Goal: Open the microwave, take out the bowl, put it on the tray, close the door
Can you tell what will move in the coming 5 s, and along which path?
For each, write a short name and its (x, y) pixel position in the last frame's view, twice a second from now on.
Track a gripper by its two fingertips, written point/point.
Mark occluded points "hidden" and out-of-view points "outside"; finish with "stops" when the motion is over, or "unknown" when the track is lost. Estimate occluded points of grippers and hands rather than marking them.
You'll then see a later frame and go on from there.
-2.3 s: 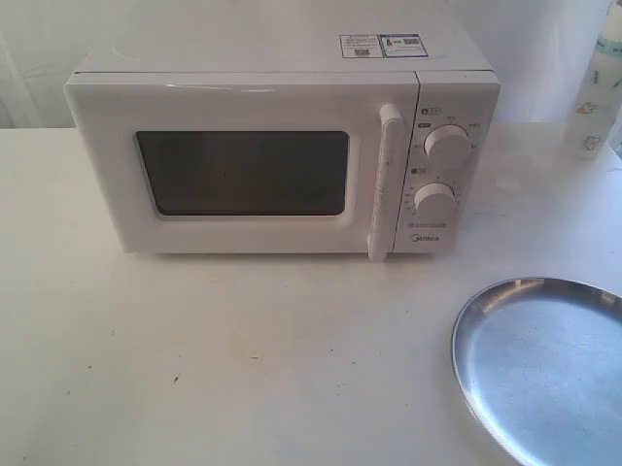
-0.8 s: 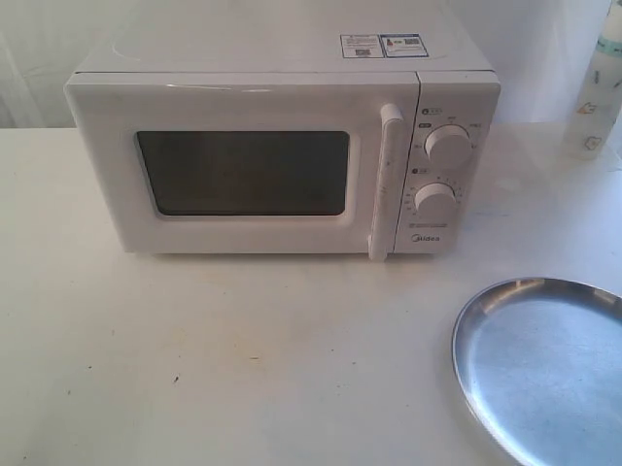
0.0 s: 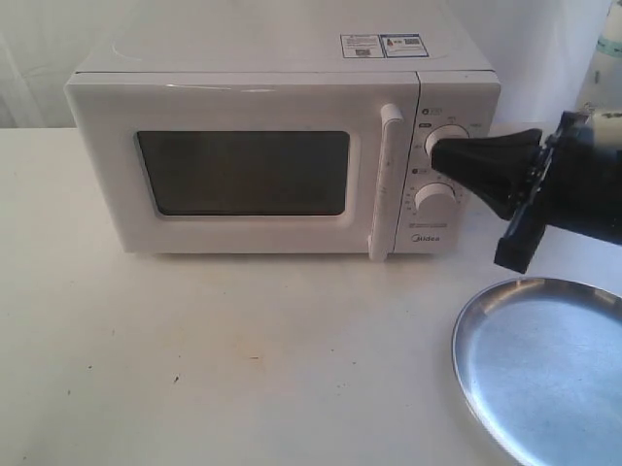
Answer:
white microwave door: (247, 163) (247, 163) (247, 163) (243, 163) (240, 162) (244, 162) (244, 162) (242, 172) (241, 183) (238, 196) (232, 213)
black robot gripper: (432, 160)/(435, 148) (424, 179)/(441, 163) (371, 145)/(407, 117) (368, 138)/(399, 116) (365, 131)/(392, 116) (354, 162)/(384, 158) (362, 146)/(391, 136) (357, 165)/(386, 151) (350, 186)/(380, 169) (343, 218)/(371, 198) (337, 284)/(353, 261)

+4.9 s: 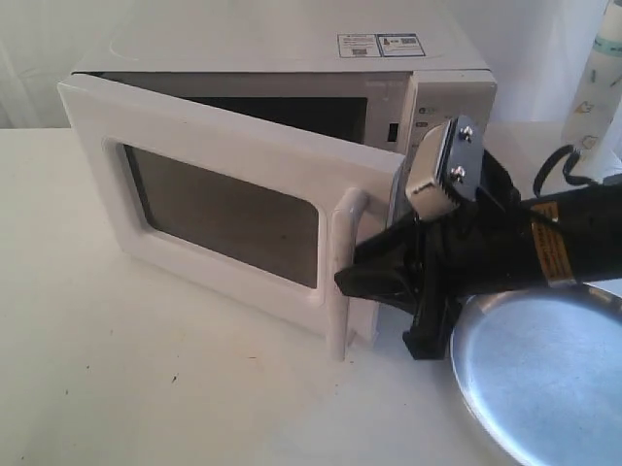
white microwave door: (233, 212) (229, 217) (229, 217) (157, 259) (66, 288) (54, 283) stops
cream bowl: hidden hidden hidden (252, 161) (252, 161) (252, 160) (252, 156) (240, 149) (355, 199) (470, 248) (548, 278)
black robot gripper: (336, 280)/(356, 254) (341, 302)/(343, 289) (459, 113)/(461, 101) (319, 150)/(323, 139) (296, 169)/(311, 159) (235, 199)/(265, 189) (258, 171)/(272, 157) (240, 168)/(256, 152) (348, 221)/(362, 204) (455, 275)/(469, 256) (528, 307)/(541, 288)

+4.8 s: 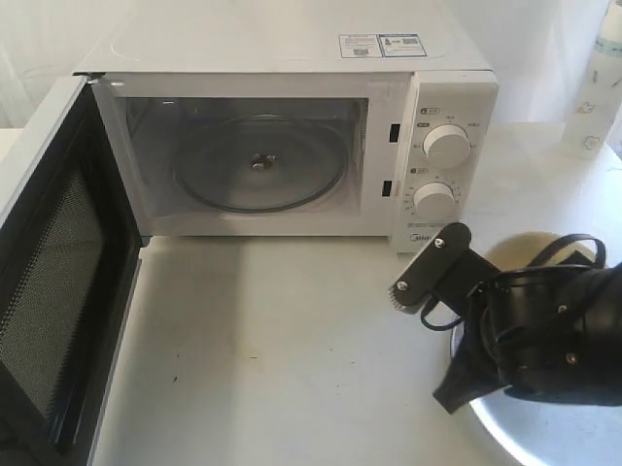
white microwave door: (52, 283) (52, 283) (52, 283) (52, 283) (52, 283) (52, 283) (52, 283) (101, 294) (247, 163) stops
cream bowl: (539, 278) (561, 279) (556, 295) (557, 303) stops
black robot gripper: (520, 307)/(533, 287) (540, 307)/(553, 288) (539, 323)/(552, 304) (527, 326)/(559, 304) outside outside outside (3, 131)/(12, 107) (287, 89)/(306, 83) (301, 80)/(317, 74) (266, 112)/(278, 104)

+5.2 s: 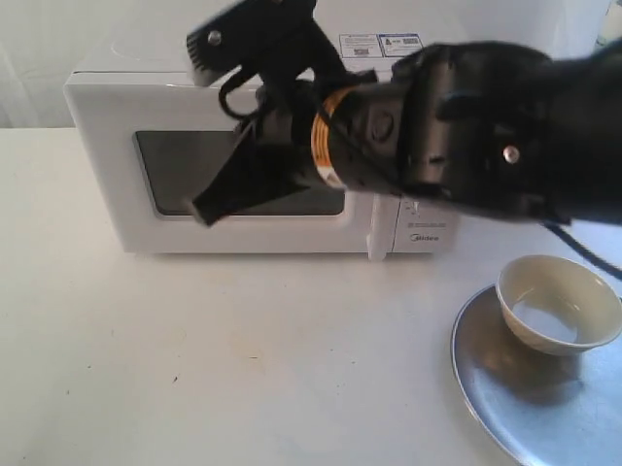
black robot gripper: (240, 136)/(249, 126) (281, 182)/(287, 171) (321, 229)/(325, 216) (354, 266)/(356, 251) outside outside outside outside outside outside outside

